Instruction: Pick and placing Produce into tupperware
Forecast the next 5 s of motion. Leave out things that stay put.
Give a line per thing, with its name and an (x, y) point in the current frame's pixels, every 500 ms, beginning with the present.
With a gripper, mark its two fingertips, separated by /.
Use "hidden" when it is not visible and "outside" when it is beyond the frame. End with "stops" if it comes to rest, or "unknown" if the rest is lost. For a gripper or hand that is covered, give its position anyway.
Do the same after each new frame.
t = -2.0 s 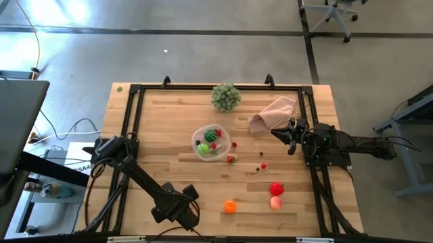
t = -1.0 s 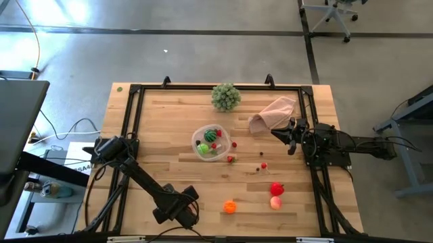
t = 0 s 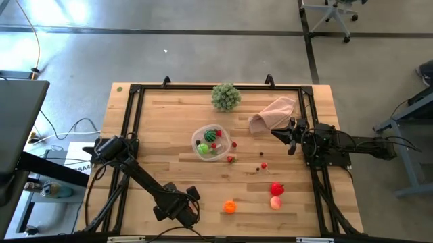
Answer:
robot's left gripper: (179, 204)/(181, 203) (179, 204)/(181, 203) (180, 197)/(182, 196) (191, 166)/(195, 165) (198, 156)/(202, 156) (198, 169)/(207, 169) (200, 162)/(210, 176) (206, 166)/(211, 179) (208, 171)/(209, 182) stops

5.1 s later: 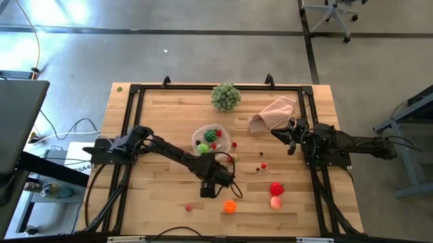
robot's left gripper: (210, 172)/(210, 181) (211, 168)/(211, 177) (211, 171)/(211, 179) (211, 172)/(211, 177) (211, 173)/(211, 176) (211, 174)/(211, 177) (213, 173)/(213, 175) (218, 149)/(218, 152) (212, 150)/(212, 153) stops

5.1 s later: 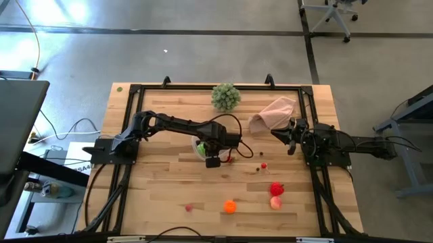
robot's left gripper: (211, 149)/(211, 151) (210, 148)/(211, 155) (199, 163)/(202, 171) (185, 182)/(186, 192) (171, 201)/(174, 211) (179, 197)/(181, 208) (179, 198)/(179, 208) (179, 195)/(178, 205) (182, 202)/(181, 211) (187, 200)/(184, 209) (189, 203)/(185, 212)

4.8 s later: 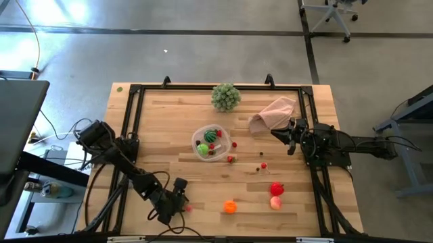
pink raspberry: (189, 208) (189, 208) (189, 209) (189, 210) (189, 210) (199, 201) (216, 178) (208, 135) hidden hidden hidden
robot's left gripper: (189, 202)/(185, 211) (192, 205)/(187, 213) (193, 206)/(187, 214) (192, 207)/(188, 213) (191, 207)/(188, 212) (203, 201)/(201, 206) (221, 175)/(220, 180) (211, 134)/(213, 138) (198, 135)/(201, 138) (199, 138)/(201, 142) (202, 137)/(204, 141)

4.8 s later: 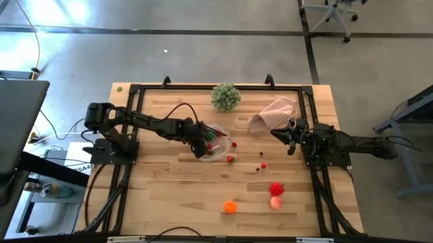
robot's left gripper: (201, 137)/(203, 141) (202, 137)/(205, 143) (203, 139)/(206, 145) (203, 143)/(204, 147) (195, 175)/(194, 180) (183, 177)/(183, 182) (185, 151)/(186, 155) (174, 145)/(174, 149) stops
robot's right gripper: (271, 132)/(271, 131) (271, 132)/(271, 131) (271, 132)/(271, 131) (271, 132)/(271, 131) (271, 132)/(271, 131) (271, 132)/(271, 131) (271, 132)/(271, 131) (271, 132)/(271, 131) (271, 132)/(271, 131) (271, 132)/(271, 131) (276, 123)/(276, 122)

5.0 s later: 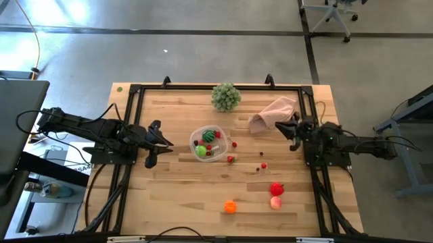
robot's right gripper: (276, 123)/(276, 122) (283, 114)/(283, 112) (277, 109)/(278, 106) (270, 121)/(272, 119) (254, 134)/(256, 130) (244, 143)/(246, 138) (233, 149)/(235, 144) (232, 149)/(234, 145) (231, 147)/(234, 142) stops

